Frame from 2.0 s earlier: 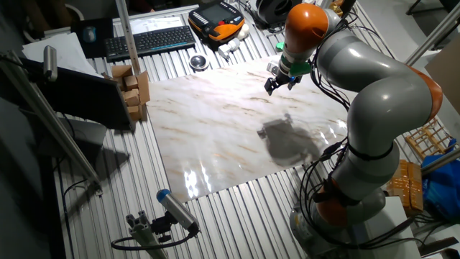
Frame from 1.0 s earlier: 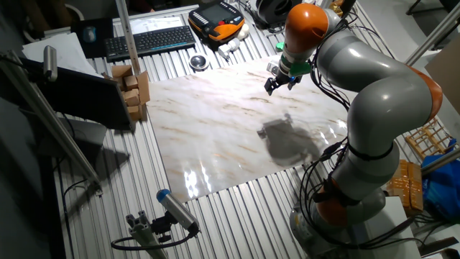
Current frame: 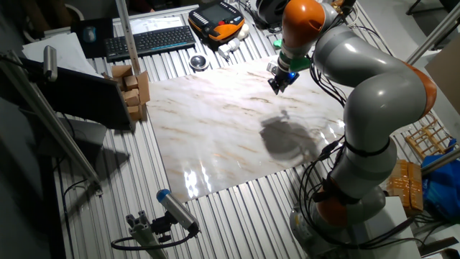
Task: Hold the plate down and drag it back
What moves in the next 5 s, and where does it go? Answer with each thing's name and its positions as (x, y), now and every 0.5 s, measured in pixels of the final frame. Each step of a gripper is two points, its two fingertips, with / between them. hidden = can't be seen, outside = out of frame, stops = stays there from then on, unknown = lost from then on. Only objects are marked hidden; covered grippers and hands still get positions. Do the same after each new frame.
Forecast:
gripper: (273, 92)/(283, 89) (276, 92)/(280, 91) (278, 91)/(278, 91) (277, 92)/(277, 92) (276, 93)/(276, 93) (275, 94)/(275, 94) (276, 91)/(276, 91) (277, 88)/(277, 88) (276, 86)/(276, 86) stops

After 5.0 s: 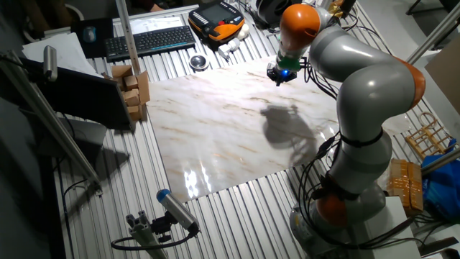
gripper: (277, 84)/(277, 84) (277, 84)/(277, 84) (276, 82)/(276, 82) (277, 75)/(277, 75) stops

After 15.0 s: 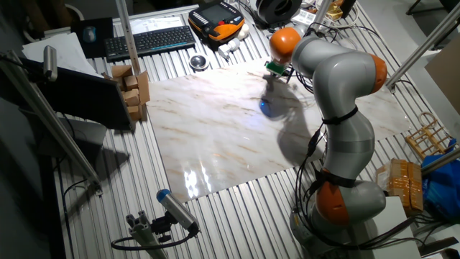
gripper: (274, 74)/(274, 74) (275, 72)/(275, 72) (274, 73)/(274, 73) (273, 75)/(273, 75) (273, 75)/(273, 75) (272, 76)/(272, 76) (271, 76)/(271, 76) (269, 77)/(269, 77) (267, 78)/(267, 78) (266, 80)/(266, 80) (263, 81)/(263, 81)

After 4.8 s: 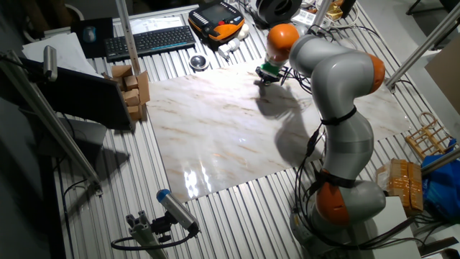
gripper: (264, 81)/(264, 81) (262, 82)/(262, 82) (262, 81)/(262, 81) (263, 81)/(263, 81) (263, 81)/(263, 81) (261, 82)/(261, 82) (259, 84)/(259, 84) (257, 85)/(257, 85) (255, 86)/(255, 86) stops

